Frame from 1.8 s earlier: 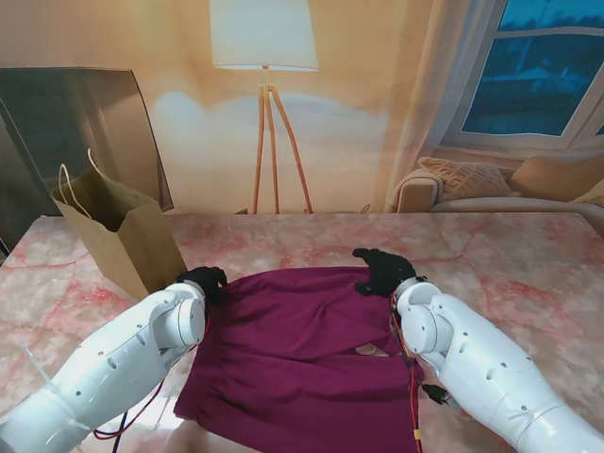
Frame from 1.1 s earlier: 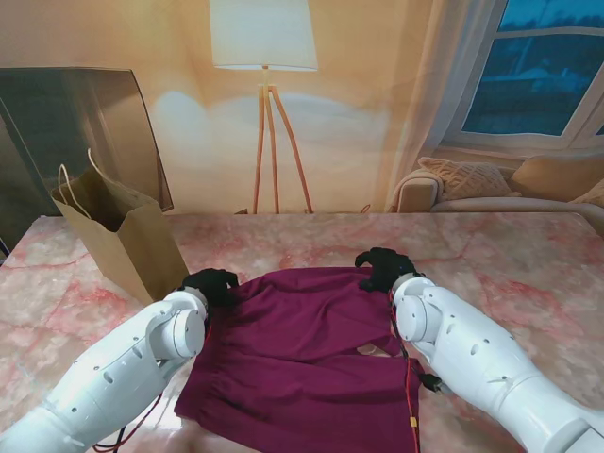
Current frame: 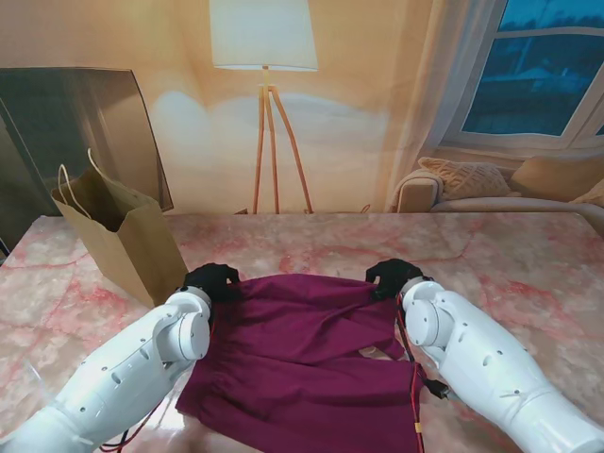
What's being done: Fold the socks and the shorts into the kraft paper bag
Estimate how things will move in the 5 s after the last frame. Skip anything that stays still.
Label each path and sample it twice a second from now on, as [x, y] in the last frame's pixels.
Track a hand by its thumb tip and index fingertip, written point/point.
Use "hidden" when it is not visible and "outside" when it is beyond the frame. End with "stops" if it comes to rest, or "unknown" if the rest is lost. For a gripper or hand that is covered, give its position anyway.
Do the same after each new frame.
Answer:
purple shorts: [304, 363] [307, 346] [309, 328] [311, 318] [307, 333] [300, 347] [299, 355] [301, 361] [299, 365] stops
left robot hand: [241, 295]/[237, 282] [238, 270]/[236, 258] [236, 245]/[236, 234] [233, 230]/[233, 218] [227, 248]/[226, 232] [218, 270]/[220, 256] [211, 287]/[215, 274] [205, 305]/[210, 291] [203, 312]/[207, 296] [212, 308]/[207, 293] [219, 315]/[209, 297]
right robot hand: [374, 295]/[368, 280] [385, 282]/[381, 267] [396, 269]/[394, 253] [403, 268]/[402, 251] [395, 309]/[393, 289] [378, 353]/[376, 331] [357, 392]/[353, 371] [343, 432]/[336, 415] [337, 439]/[329, 426] [346, 413]/[336, 406] [361, 401]/[350, 396]

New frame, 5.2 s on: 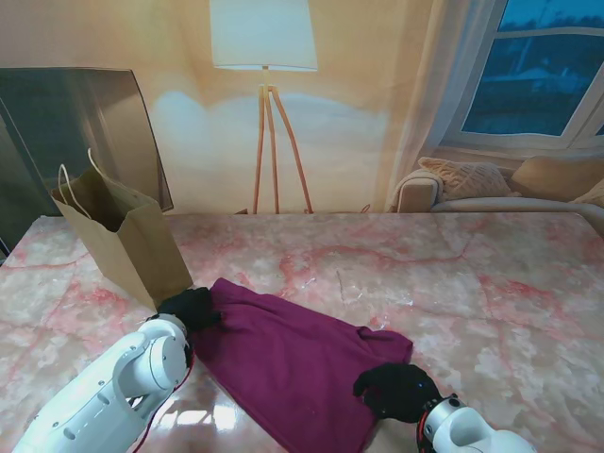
purple shorts: [298, 364] [302, 365] [304, 367] [299, 362] [292, 349] [297, 349] [305, 356] [310, 362] [315, 367] stops
left robot hand: [221, 317]/[210, 297] [227, 317]/[211, 291] [227, 320]/[219, 295] [226, 310]/[218, 288] [227, 286]/[219, 264] [258, 289]/[252, 267] [288, 305]/[285, 283] [309, 316]/[305, 293] [328, 327]/[325, 303] [358, 339]/[341, 320] [350, 325]/[336, 316]
right robot hand: [364, 399]/[356, 393] [368, 400]/[360, 393] [367, 398]/[358, 390] [359, 391]/[349, 384] [349, 381]/[340, 375] [341, 372]/[332, 366] [345, 372]/[337, 363] [353, 373]/[346, 360] [365, 375]/[360, 358] [374, 377]/[374, 362] [379, 374]/[380, 358]

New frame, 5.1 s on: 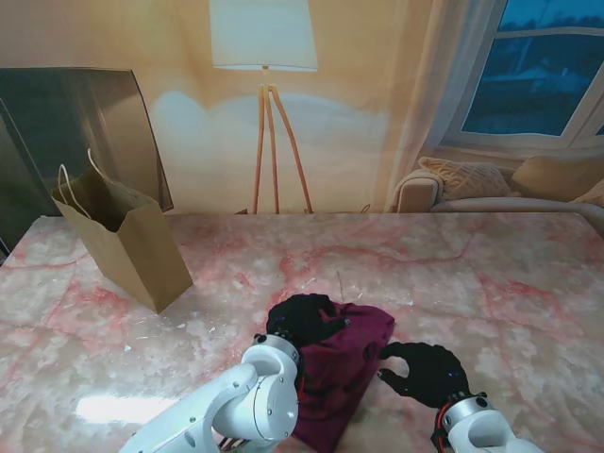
purple shorts: [317, 368] [317, 368] [315, 368] [300, 370] [286, 370] [286, 370] [286, 370] [286, 371] [287, 368] [287, 366] [281, 358]
left robot hand: [347, 322]/[334, 314] [295, 303]/[292, 296] [266, 299]/[260, 291] [242, 300]/[234, 289] [243, 302]/[228, 281] [262, 312]/[251, 286] [260, 295]/[247, 293] [256, 324]/[248, 305] [258, 321]/[255, 305] [257, 319]/[256, 304] [249, 308]/[250, 292]
right robot hand: [379, 373]/[381, 357] [356, 343]/[369, 312] [342, 342]/[343, 308] [318, 333]/[308, 303] [295, 327]/[282, 291] [303, 329]/[294, 289] [309, 335]/[302, 300] [306, 333]/[299, 310] [306, 327]/[299, 306] [306, 325]/[292, 296] [306, 321]/[297, 295]

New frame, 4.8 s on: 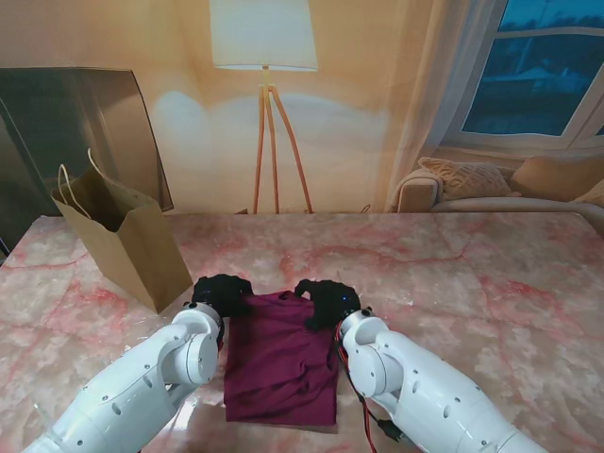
purple shorts: [282, 360] [279, 355] [277, 326] [280, 328] [280, 350] [279, 356] [281, 359] stops
left robot hand: [251, 309]/[251, 293] [245, 306]/[248, 289] [237, 280]/[241, 263] [233, 291]/[238, 273] [233, 327]/[242, 309] [229, 357]/[236, 334] [225, 360]/[229, 342] [230, 343]/[232, 329] [250, 329]/[250, 309] [265, 354]/[263, 321] [262, 375]/[265, 346]
right robot hand: [306, 323]/[296, 293] [306, 319]/[298, 297] [303, 297]/[298, 275] [306, 305]/[300, 283] [312, 342]/[303, 320] [319, 360]/[305, 338] [317, 376]/[310, 352] [317, 383]/[316, 361] [319, 384]/[323, 364] [326, 384]/[330, 365] [327, 386]/[331, 366]

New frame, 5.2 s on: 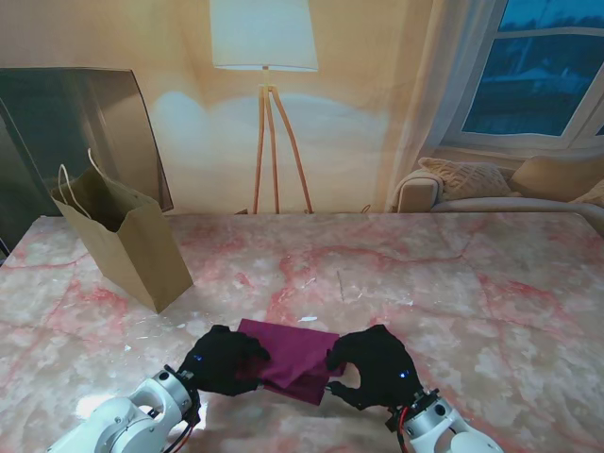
purple shorts: [283, 360] [287, 355] [287, 353] [275, 345] [260, 335] [244, 313] [220, 267] [171, 205] [128, 171] [106, 178] [111, 183]
left robot hand: [261, 384]/[268, 358] [256, 383]/[271, 342] [254, 361]/[269, 339] [244, 339]/[259, 321] [231, 316]/[247, 299] [218, 286]/[234, 270] [189, 243]/[205, 223] [134, 187]/[149, 163] [90, 153]/[103, 127] [70, 153]/[81, 129] [76, 163]/[87, 141]

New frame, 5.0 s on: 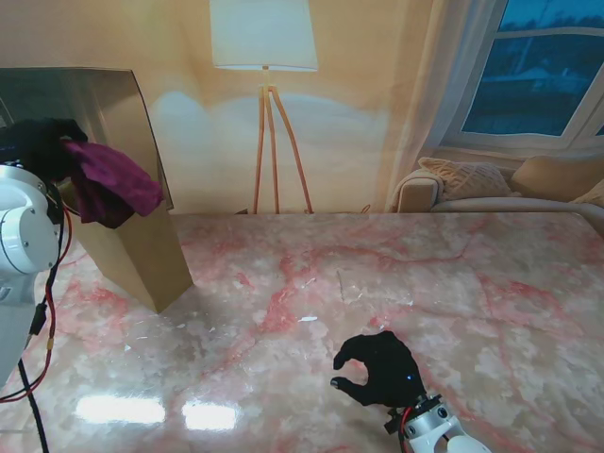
purple shorts: [110, 183] [125, 190] [123, 195] [117, 201] [113, 203] [110, 205] [110, 206] [118, 196] [122, 184] [120, 190] [115, 199]
left robot hand: [75, 162]/[86, 141] [91, 180]/[102, 158] [87, 185]/[97, 165] [80, 194]/[88, 175] [80, 201]/[90, 183] [81, 206]/[92, 188] [84, 207]/[94, 189] [90, 191]/[97, 172] [86, 169]/[92, 147] [87, 183]/[95, 165] [86, 205]/[94, 187]

